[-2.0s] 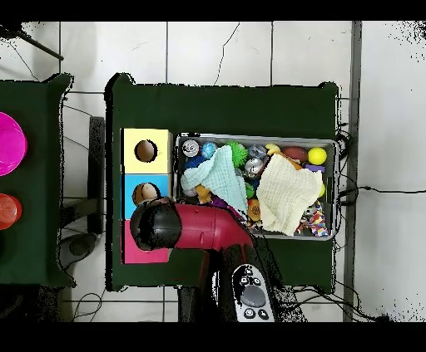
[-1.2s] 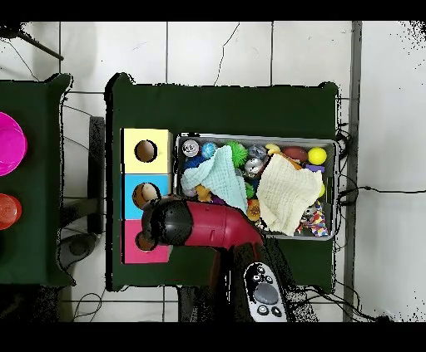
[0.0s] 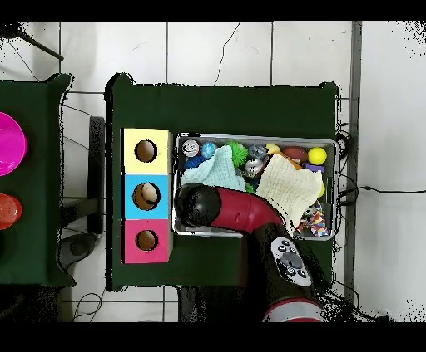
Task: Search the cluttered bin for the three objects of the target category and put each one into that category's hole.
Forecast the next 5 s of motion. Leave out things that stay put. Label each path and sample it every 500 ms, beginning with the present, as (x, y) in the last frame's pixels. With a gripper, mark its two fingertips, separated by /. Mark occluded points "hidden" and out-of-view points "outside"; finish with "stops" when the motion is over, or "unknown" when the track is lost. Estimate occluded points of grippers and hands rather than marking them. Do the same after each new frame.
gripper: (187, 197)/(200, 197) (199, 195)/(212, 196) (201, 198)/(213, 199) (199, 196)/(211, 197) (199, 194)/(211, 194) (199, 193)/(211, 193) (197, 190)/(209, 190) (190, 185)/(202, 184) (191, 178)/(203, 177) (197, 163)/(210, 163) (208, 155)/(220, 155)

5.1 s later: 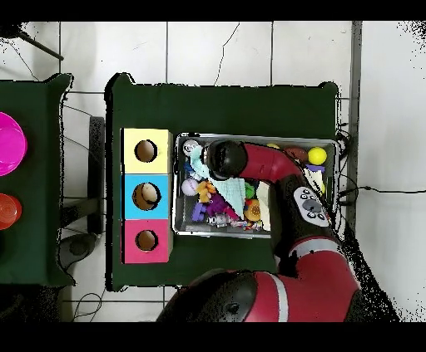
light blue cloth: (220, 176) (220, 176) (220, 176) (218, 178) (218, 178) (219, 178) (220, 177) (223, 173) (226, 167) (223, 164) (221, 164)
gripper: (209, 155)/(221, 155) (208, 155)/(220, 154) (210, 154)/(223, 152) (203, 156)/(216, 153) (194, 169)/(207, 166) (198, 176)/(210, 173) (206, 176)/(218, 175) (212, 171)/(224, 170) (217, 160)/(229, 158) (213, 148)/(226, 146) (206, 145)/(219, 141)

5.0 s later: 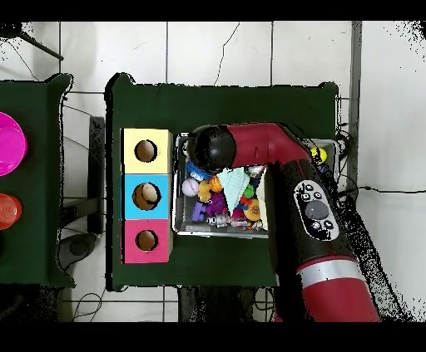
gripper: (206, 145)/(219, 141) (194, 153)/(207, 149) (188, 163)/(201, 159) (184, 167)/(197, 162) (178, 170)/(190, 165) (178, 171)/(190, 166) (184, 170)/(197, 165) (196, 165)/(209, 161) (214, 164)/(227, 162) (212, 171)/(225, 169) (204, 176)/(216, 174)

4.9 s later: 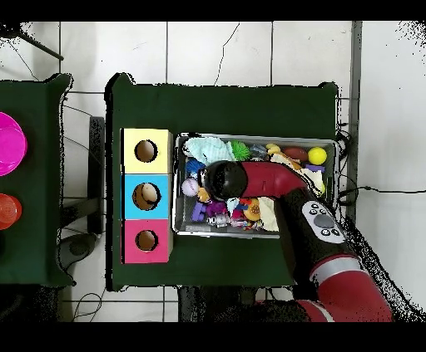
gripper: (206, 175)/(218, 173) (204, 174)/(216, 172) (203, 169)/(216, 167) (194, 158)/(207, 154) (188, 147)/(200, 143) (203, 140)/(216, 136) (218, 138)/(231, 135) (236, 144)/(248, 141) (237, 152)/(249, 150) (236, 153)/(248, 150) (233, 160)/(245, 157)

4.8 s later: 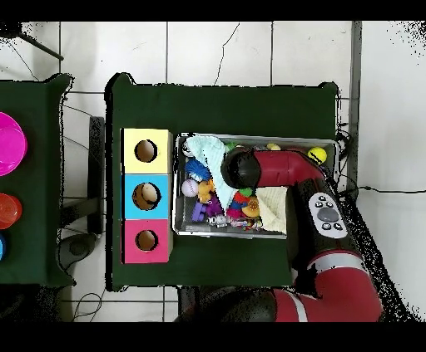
light blue cloth: (218, 165) (218, 166) (217, 167) (217, 168) (217, 170) (216, 172) (216, 174) (214, 177) (210, 184) (200, 192) (192, 196)
multicoloured knitted ball: (240, 196) (240, 197) (239, 198) (239, 199) hidden hidden hidden hidden hidden (225, 202) (217, 207)
gripper: (234, 157)/(246, 155) (233, 169)/(237, 168) (232, 178)/(232, 178) (231, 178)/(232, 178) (228, 181)/(240, 179) (228, 188)/(240, 186) (225, 189)/(237, 187) (221, 190)/(233, 188) (210, 200)/(222, 198) (198, 208)/(211, 207) (192, 214)/(203, 214)

